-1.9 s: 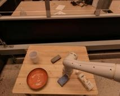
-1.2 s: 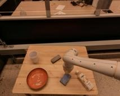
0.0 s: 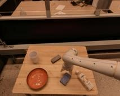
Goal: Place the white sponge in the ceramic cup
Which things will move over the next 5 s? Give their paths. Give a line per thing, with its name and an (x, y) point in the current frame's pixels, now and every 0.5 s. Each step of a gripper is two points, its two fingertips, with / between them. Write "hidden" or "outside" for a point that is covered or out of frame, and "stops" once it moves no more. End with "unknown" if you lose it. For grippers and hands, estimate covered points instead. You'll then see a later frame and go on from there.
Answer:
blue and green sponge: (65, 79) (65, 79) (65, 79) (65, 79) (66, 80) (66, 78) (67, 76) (66, 73) (66, 71) (64, 69) (63, 67)
robot's right gripper: (72, 75)/(62, 72) (72, 76)/(62, 74) (72, 77)/(62, 75) (72, 77)/(62, 75) (70, 77)/(64, 75) (70, 74)/(65, 73) (68, 71)/(66, 71) (67, 68)/(66, 68) (66, 66)/(65, 66) (65, 64)/(64, 64) (63, 62)/(62, 62)

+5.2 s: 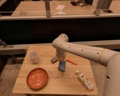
blue and green sponge: (62, 66) (59, 64) (57, 62) (53, 60) (50, 59) (47, 58) (45, 57) (44, 56) (42, 56) (41, 56) (41, 56)
robot's right gripper: (62, 61)/(61, 61) (60, 60)/(58, 60) (56, 58)/(55, 58) (54, 57)/(53, 57) (50, 56)/(49, 56) (46, 55)/(45, 55) (43, 54)/(42, 54) (42, 53)/(41, 54) (41, 53)/(40, 53) (39, 53)/(38, 54) (39, 53)/(38, 54)

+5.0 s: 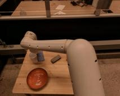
robot's right gripper: (39, 53)/(38, 54) (39, 53)/(38, 54) (39, 53)/(38, 54) (38, 53)/(37, 53) (38, 53)/(37, 53) (40, 52)/(35, 54) (40, 52)/(34, 54) (39, 52)/(34, 54) (39, 52)/(33, 54) (38, 52)/(33, 54) (39, 51)/(30, 55)

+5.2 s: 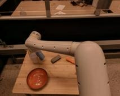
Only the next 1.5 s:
blue and green sponge: (40, 55) (44, 59) (46, 61) (46, 61)
robot's right gripper: (40, 51)/(30, 55) (39, 51)/(29, 56) (38, 52)/(30, 55) (37, 52)/(31, 55)

